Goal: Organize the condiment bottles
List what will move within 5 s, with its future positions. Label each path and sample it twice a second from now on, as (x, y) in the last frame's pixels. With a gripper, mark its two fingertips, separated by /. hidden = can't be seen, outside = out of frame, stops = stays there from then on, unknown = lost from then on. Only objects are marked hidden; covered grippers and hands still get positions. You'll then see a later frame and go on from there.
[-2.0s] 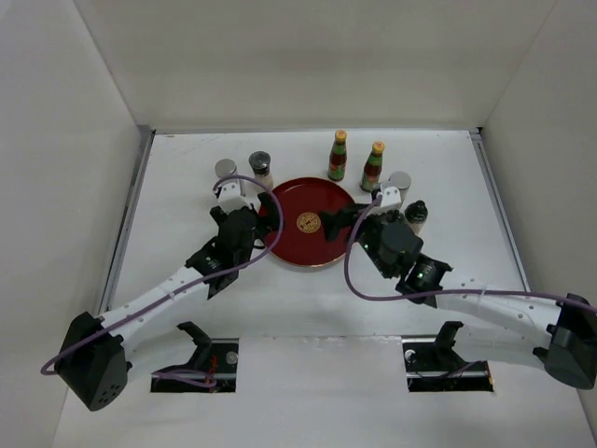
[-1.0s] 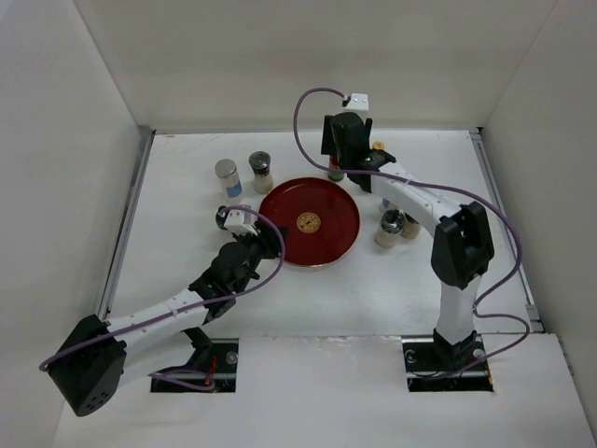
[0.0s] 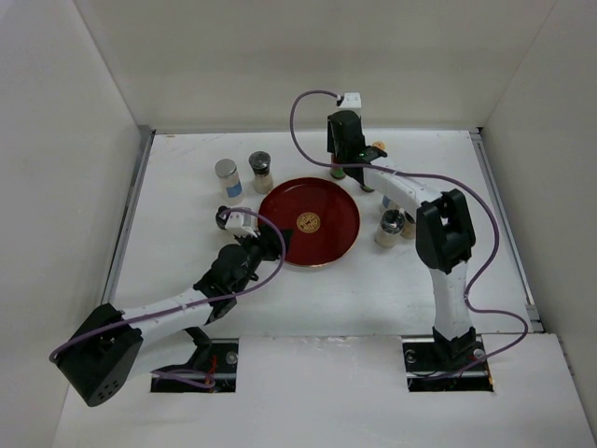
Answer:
red sauce bottle with yellow cap: (339, 155) (335, 148) (313, 164) (305, 176) stops
red sauce bottle with yellow cap: (372, 167) (372, 167) (372, 167) (372, 167) (372, 167) (372, 167) (369, 167) (345, 166) (333, 179) stops
robot's left gripper: (276, 228)/(290, 228) (273, 226)/(287, 226) (269, 227)/(282, 226) (269, 227)/(283, 226) (269, 228)/(283, 226) (270, 229)/(284, 227) (270, 228)/(284, 226) (269, 228)/(283, 226) (267, 227)/(281, 226) (258, 222)/(281, 218) (227, 185)/(256, 174)
robot's right gripper: (335, 137)/(347, 136) (331, 132)/(343, 131) (299, 147)/(311, 145) (300, 157)/(312, 156) (304, 148)/(330, 147) (366, 137)/(391, 142) (369, 144)/(381, 145) (344, 142)/(356, 142) (329, 157)/(341, 156) (322, 156)/(351, 156) (359, 193)/(361, 193)

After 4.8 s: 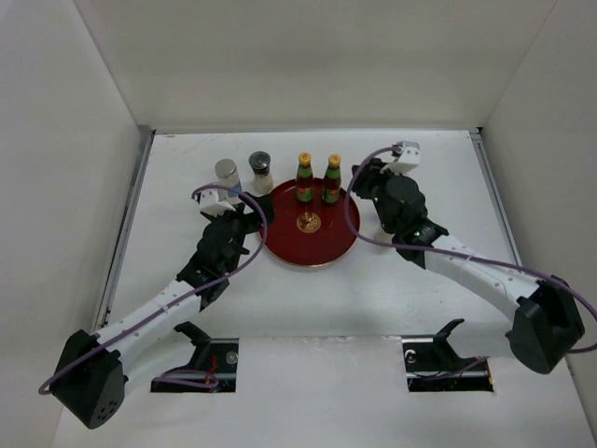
silver-lidded jar with blue label: (229, 181) (229, 181) (229, 181) (226, 180) (234, 167) (278, 187) (312, 206) stops
robot's left gripper: (242, 202)/(269, 194) (217, 176)/(245, 162) (211, 171)/(235, 159) (213, 174)/(232, 166) (209, 156)/(230, 147) (276, 171)/(299, 170) (302, 193)/(323, 195) (297, 185)/(326, 187) (237, 151)/(267, 143) (247, 162)/(274, 157) (251, 161)/(271, 158)
robot's right gripper: (353, 166)/(362, 167) (351, 208)/(366, 210) (347, 210)/(367, 212) (346, 209)/(367, 212) (346, 210)/(367, 212) (353, 207)/(373, 211) (361, 203)/(381, 209) (361, 204)/(381, 210) (361, 204)/(381, 210) (359, 205)/(379, 211) (356, 206)/(377, 212)

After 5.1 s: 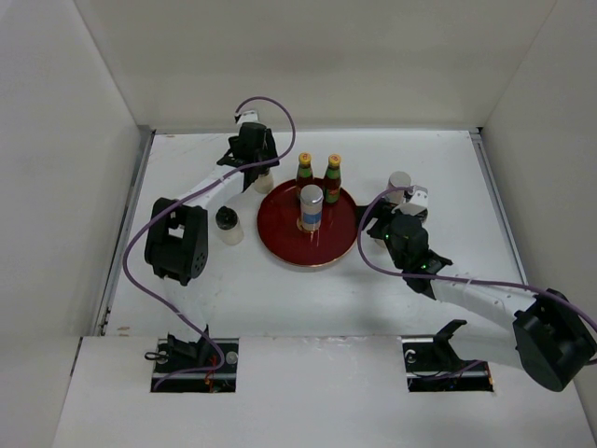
spice grinder with dark top: (261, 173) (270, 165) (282, 178) (285, 190) stops
white shaker with black cap: (229, 225) (229, 225) (229, 225) (229, 225) (229, 225) hidden hidden hidden (256, 211) (274, 214) (277, 217)
robot's left gripper: (251, 161)/(271, 157) (244, 143)/(266, 139) (271, 165)/(293, 164) (276, 178)/(297, 178) (265, 181)/(294, 180) (220, 192)/(249, 185) (217, 223)/(244, 218) (213, 221)/(238, 215) (223, 215)/(244, 211) (257, 202)/(278, 200) (262, 205)/(289, 203)

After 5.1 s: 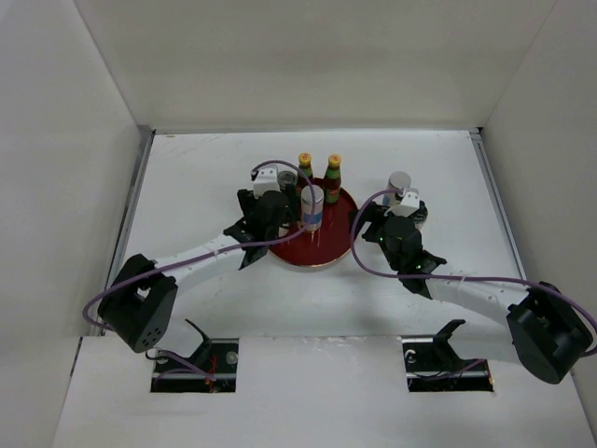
silver-lidded jar with blue label: (396, 192) hidden (396, 192) (394, 191) (369, 175) (346, 197) (341, 202) stops
spice grinder with dark top: hidden (389, 229) (389, 229) (389, 229) (389, 229) (389, 229) (389, 229) (389, 229) (389, 229) (385, 229) (342, 229)
robot's left gripper: (259, 204)/(290, 202) (240, 215)/(252, 211) (240, 228)/(251, 224) stops
robot's right gripper: (350, 212)/(373, 215) (360, 189)/(365, 190) (391, 164)/(421, 171) (390, 180)/(411, 183) (368, 165)/(390, 166) (338, 189)/(359, 187) (334, 188)/(364, 185) (380, 201)/(411, 206) (379, 220)/(409, 225) (380, 215)/(403, 219) (321, 209)/(344, 207)

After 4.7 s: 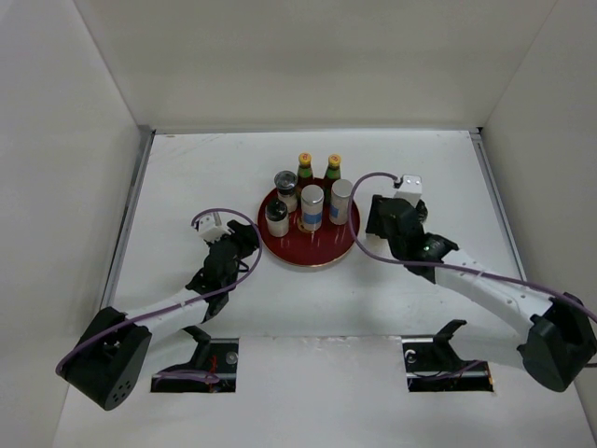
spice grinder with dark top: (378, 225) (314, 233) (301, 236) stops
beige shaker with black cap: (412, 219) (412, 219) (412, 219) (412, 219) (412, 219) (408, 216) (366, 223) (341, 229) (330, 232) stops
robot's left gripper: (241, 230)/(254, 224) (238, 230)/(253, 223) (237, 230)/(253, 222) (234, 231)/(254, 221) (236, 232)/(256, 222) (235, 232)/(257, 221) (226, 232)/(252, 218) (223, 232)/(248, 216) (221, 235)/(247, 220) (223, 230)/(250, 214) unknown
robot's right gripper: (372, 214)/(395, 216) (295, 220)/(317, 214) (286, 228)/(313, 219) (362, 182)/(394, 186) (407, 203)/(437, 213) (406, 204)/(426, 211) (362, 208)/(385, 210) (324, 221)/(345, 220) (327, 202)/(358, 201) (382, 214)/(409, 227) unknown

